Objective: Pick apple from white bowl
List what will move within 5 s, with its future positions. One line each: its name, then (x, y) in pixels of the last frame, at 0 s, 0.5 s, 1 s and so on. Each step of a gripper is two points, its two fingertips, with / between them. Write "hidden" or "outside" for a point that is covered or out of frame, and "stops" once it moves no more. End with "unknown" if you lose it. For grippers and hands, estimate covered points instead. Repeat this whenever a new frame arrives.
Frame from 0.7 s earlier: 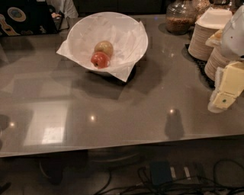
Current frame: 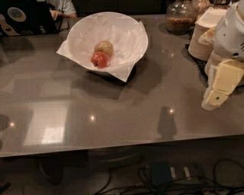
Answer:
robot gripper: (207, 108)/(199, 41) (182, 95)/(174, 33) (158, 83)/(149, 25) (135, 72)/(126, 18) (121, 66)/(110, 14) (115, 62)/(101, 10) (116, 57)/(95, 9) (118, 52)/(90, 6) (118, 50)/(90, 3) (118, 50)/(89, 9) (117, 52)/(91, 23)

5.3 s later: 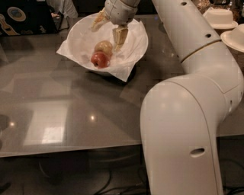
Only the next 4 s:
robot gripper: (117, 53)/(93, 30) (117, 56)/(94, 36) (116, 59)/(94, 42) (113, 63)/(92, 45) (110, 66)/(91, 48) (109, 67)/(89, 50) (107, 67)/(88, 52) (106, 68)/(88, 54) (107, 66)/(88, 54)

